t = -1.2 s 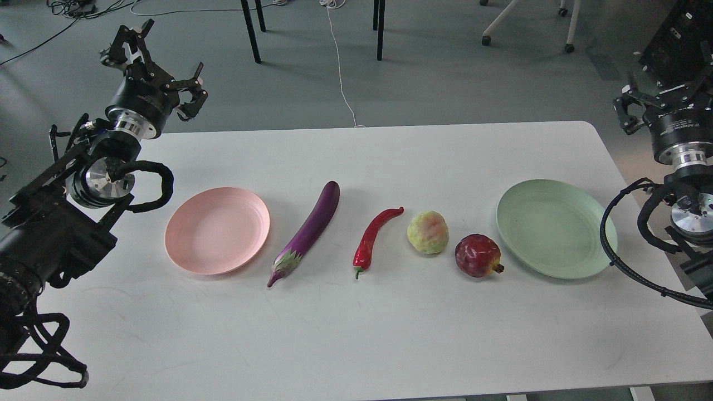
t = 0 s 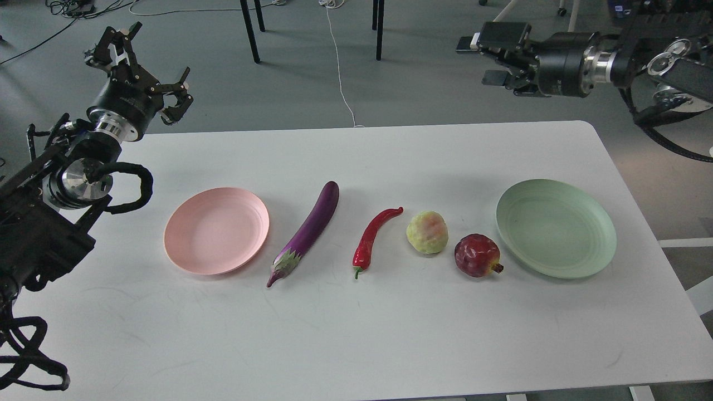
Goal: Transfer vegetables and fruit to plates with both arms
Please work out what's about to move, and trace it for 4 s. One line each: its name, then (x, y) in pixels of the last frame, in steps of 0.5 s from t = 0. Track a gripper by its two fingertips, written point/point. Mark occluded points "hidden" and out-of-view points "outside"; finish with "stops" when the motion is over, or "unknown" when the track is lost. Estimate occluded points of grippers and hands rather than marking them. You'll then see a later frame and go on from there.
yellow-green round fruit: (428, 233) (428, 233) (430, 232) (472, 213) (545, 192) (576, 209) stops
dark red pomegranate: (478, 255) (478, 255) (478, 255) (478, 255) (478, 255) (478, 255) (478, 255) (478, 253) (480, 241)
robot's left gripper: (138, 26)/(186, 66) (127, 37)/(174, 78) (124, 48)/(172, 88) (125, 51)/(172, 91) (128, 51)/(175, 90) (128, 51)/(175, 90) (127, 51)/(175, 90) (119, 57)/(166, 96) (121, 59)/(168, 97)
robot's right gripper: (460, 43)/(484, 74) (422, 196)/(454, 178) (408, 234)/(434, 214) (438, 203)/(454, 193) (555, 208)/(582, 200) (559, 207)/(597, 195) (478, 190)/(512, 176) (456, 248)/(485, 228) (467, 250)/(486, 236)

